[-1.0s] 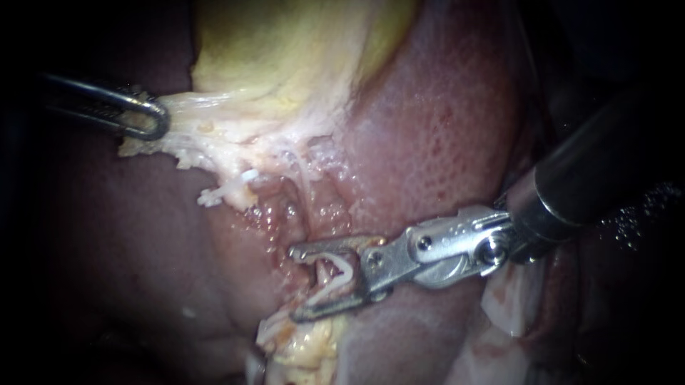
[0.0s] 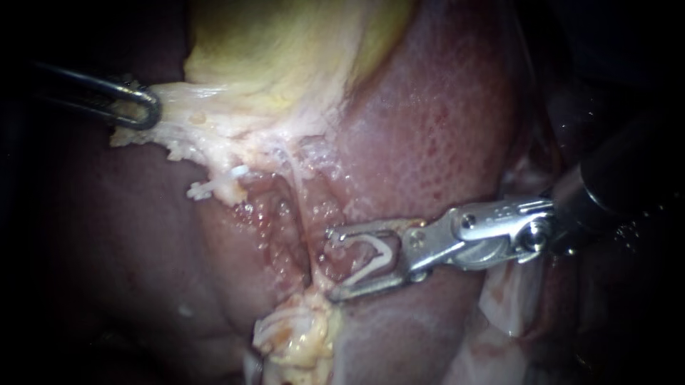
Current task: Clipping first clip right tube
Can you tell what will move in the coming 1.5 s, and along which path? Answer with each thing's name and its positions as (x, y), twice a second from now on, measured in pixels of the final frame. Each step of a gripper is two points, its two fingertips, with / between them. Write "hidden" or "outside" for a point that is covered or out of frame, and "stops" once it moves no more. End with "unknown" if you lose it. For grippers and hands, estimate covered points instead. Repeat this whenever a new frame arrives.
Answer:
white surgical clip: (367, 258) (338, 260) (318, 274) (305, 309)
thin pale tube: (305, 220) (304, 219) (303, 221) (298, 234)
right gripper: (326, 234)/(329, 296) (298, 236)/(300, 295) (278, 250)/(279, 308) (262, 286)/(265, 345)

